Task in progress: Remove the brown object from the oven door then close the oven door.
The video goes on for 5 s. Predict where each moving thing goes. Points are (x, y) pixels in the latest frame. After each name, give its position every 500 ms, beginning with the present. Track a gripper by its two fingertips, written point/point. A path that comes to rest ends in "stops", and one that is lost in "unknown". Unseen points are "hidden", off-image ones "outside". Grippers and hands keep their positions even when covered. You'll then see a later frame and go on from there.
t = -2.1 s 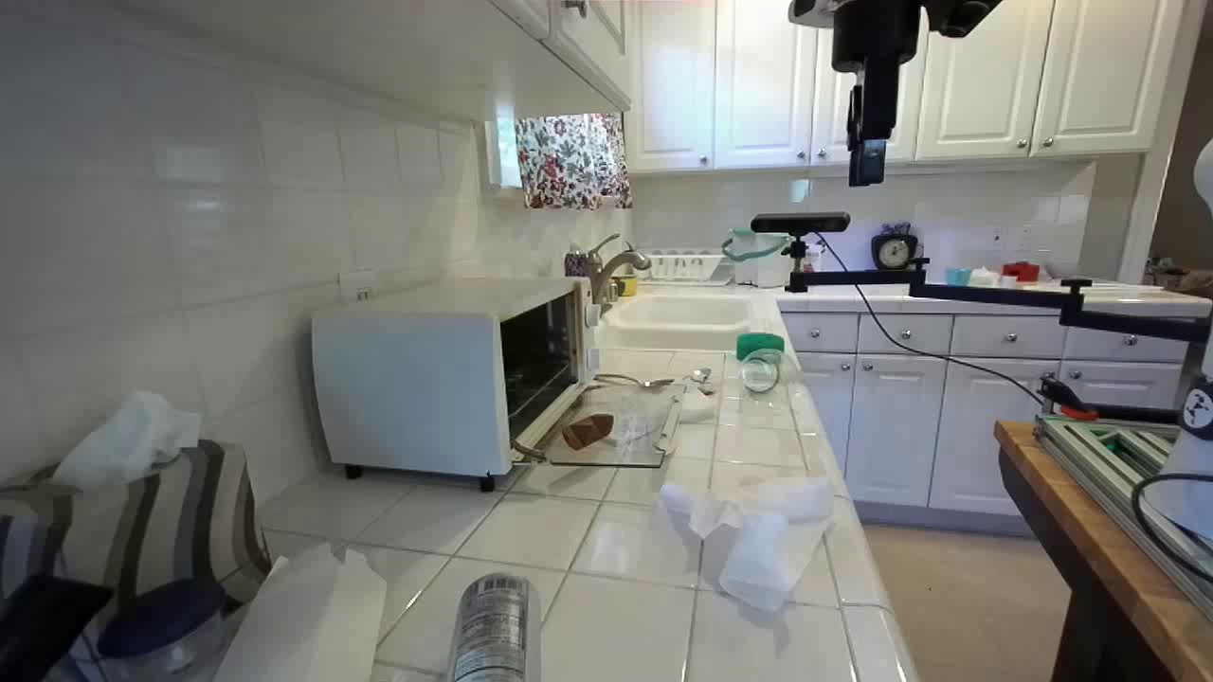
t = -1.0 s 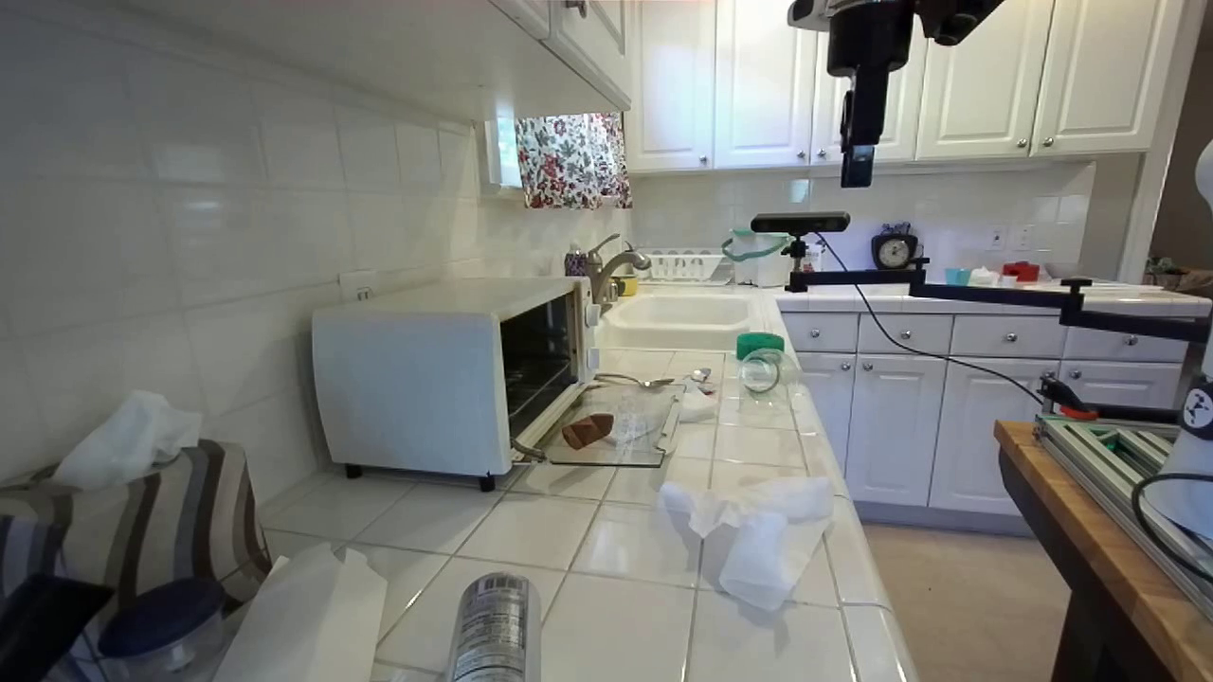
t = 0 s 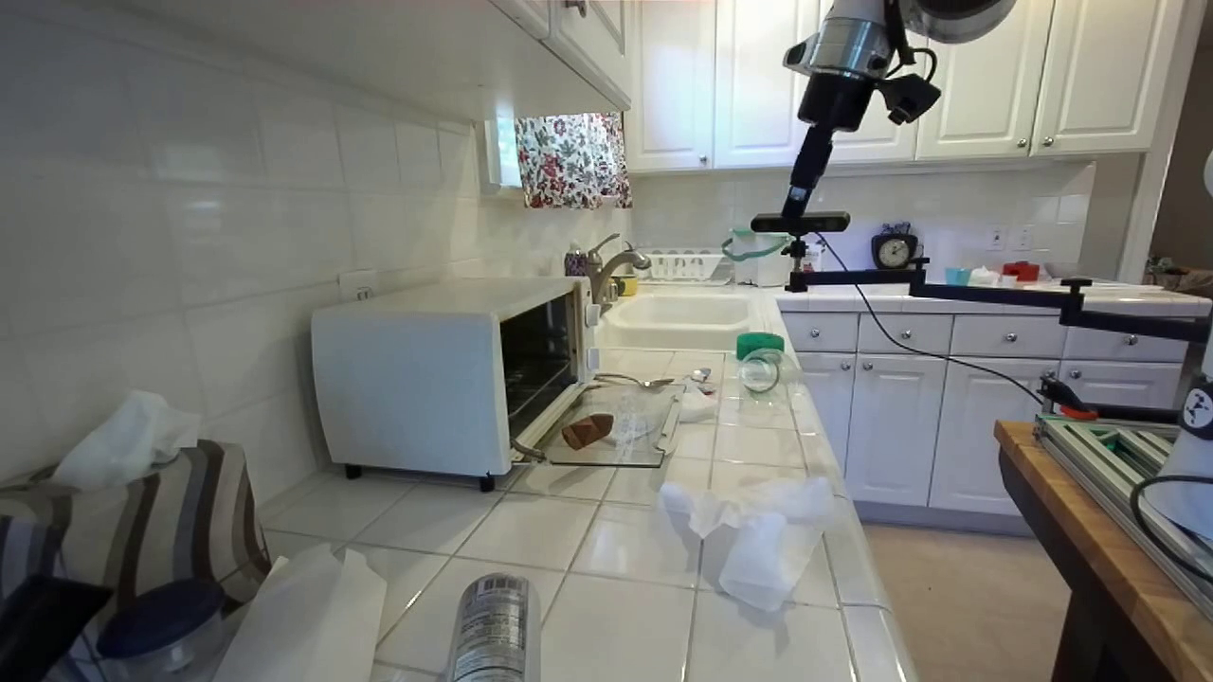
gripper: (793, 214)/(789, 219) (722, 248)/(721, 254) (687, 266)/(691, 267) (679, 285)/(683, 290) (664, 295)/(677, 301) (639, 319)/(661, 331) (602, 332)/(628, 347) (586, 359)/(617, 375) (575, 377)/(610, 393) (569, 387)/(608, 402) (567, 407)/(607, 422)

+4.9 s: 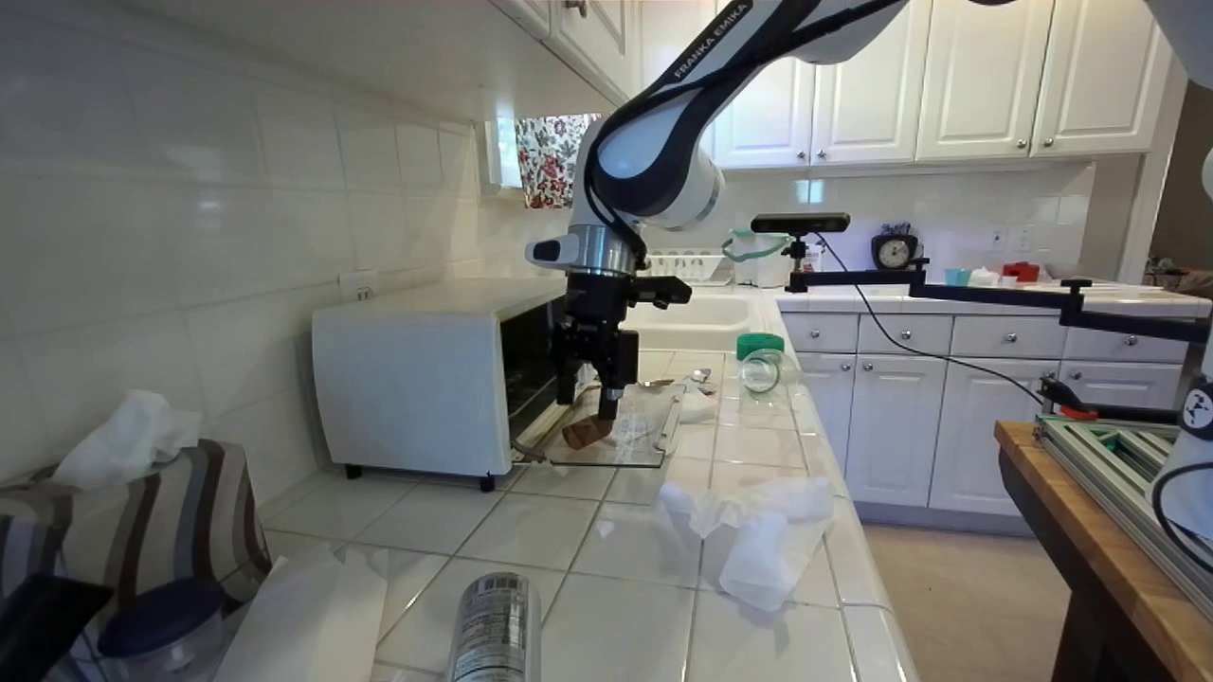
brown wooden block: (588, 430) (588, 430) (586, 430) (582, 427) (570, 413) (573, 447) (553, 447) (554, 478) (567, 514) stops
gripper: (568, 405)/(608, 420) (569, 419)/(602, 432) (579, 427)/(591, 432) (574, 427)/(586, 432) (561, 413)/(577, 417) (565, 447)/(580, 451) (544, 446)/(559, 450) (545, 474)/(561, 479) (537, 470)/(570, 479) (539, 456)/(589, 466) (582, 404)/(627, 403)

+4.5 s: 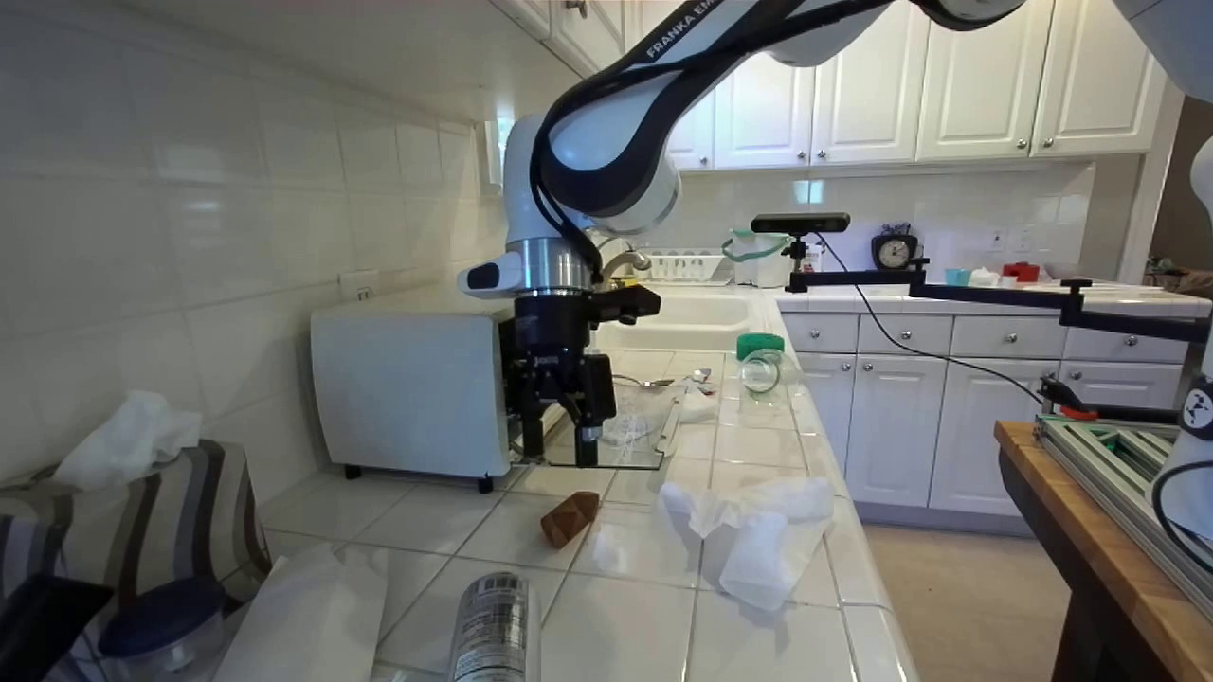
gripper: (537, 457)/(588, 468) (580, 411)/(625, 410) (620, 354)/(660, 353) (620, 356)/(660, 356) (628, 372)/(657, 376) (659, 405)/(669, 429) (691, 404)/(697, 442) (731, 378)/(737, 426) (719, 361)/(722, 419) (673, 371)/(669, 429) (670, 361)/(673, 422)

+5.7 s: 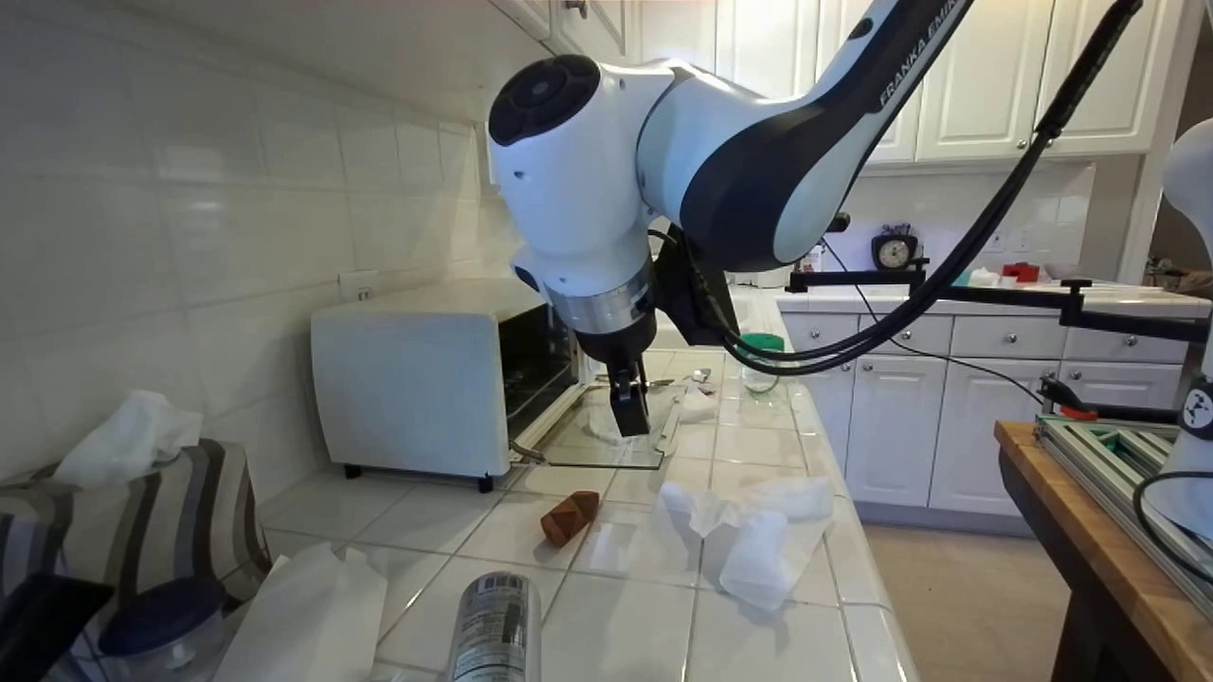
gripper: (631, 358)/(639, 424) (607, 377)/(614, 445) (590, 393)/(597, 463) (589, 401)/(597, 473) (602, 405)/(611, 477) (621, 402)/(634, 474) (635, 397)/(649, 469) (651, 380)/(665, 451) (670, 361)/(683, 431) (661, 355)/(673, 426) (633, 362)/(642, 432)

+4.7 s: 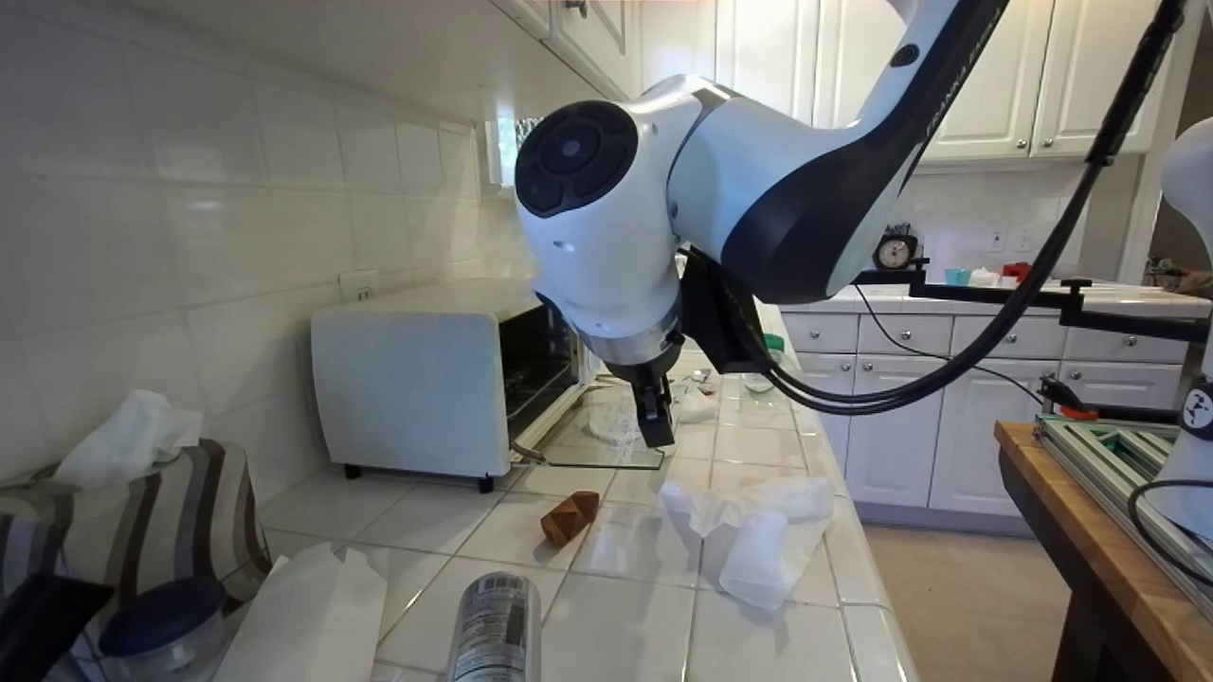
gripper: (649, 356)/(660, 426) (620, 371)/(627, 442) (619, 390)/(628, 461) (621, 396)/(631, 467) (625, 398)/(635, 470) (639, 404)/(651, 473) (644, 396)/(655, 465) (646, 385)/(657, 453) (659, 360)/(671, 428) (668, 326)/(680, 393) (673, 335)/(689, 403)

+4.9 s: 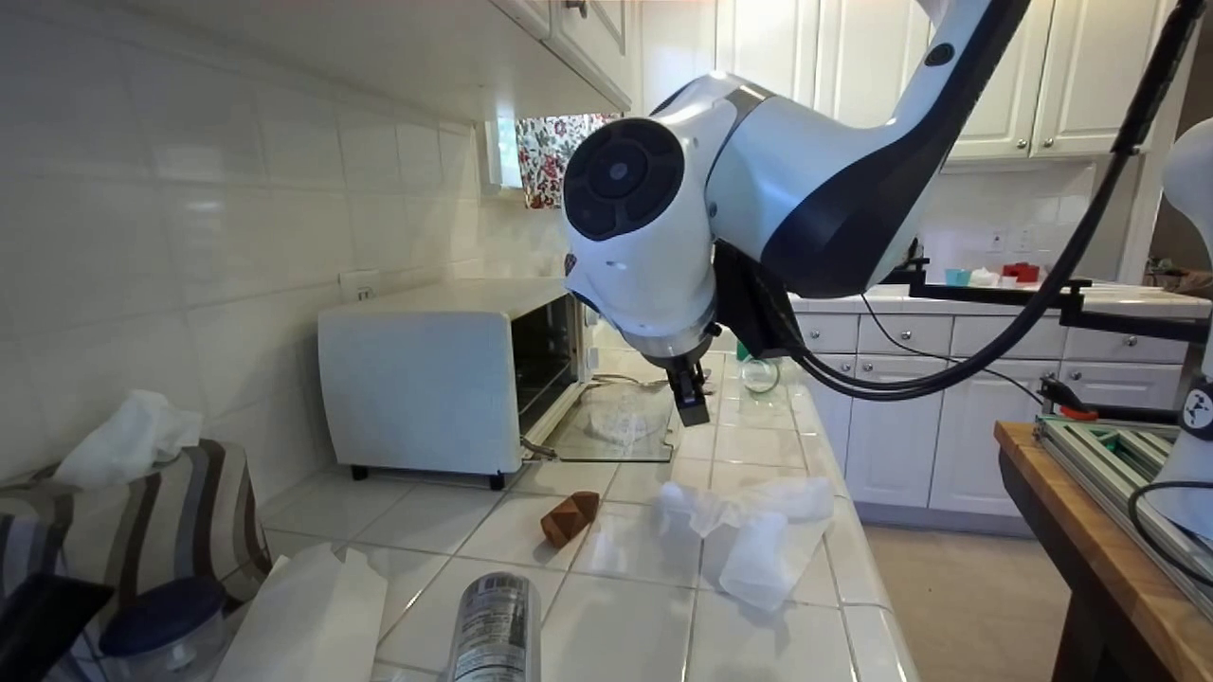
gripper: (675, 334)/(691, 402) (630, 336)/(650, 404) (582, 350)/(603, 418) (558, 374)/(577, 444) (563, 391)/(583, 461) (574, 397)/(594, 467) (587, 395)/(608, 463) (599, 396)/(619, 464) (611, 398)/(631, 465) (615, 393)/(635, 459) (620, 387)/(639, 453)

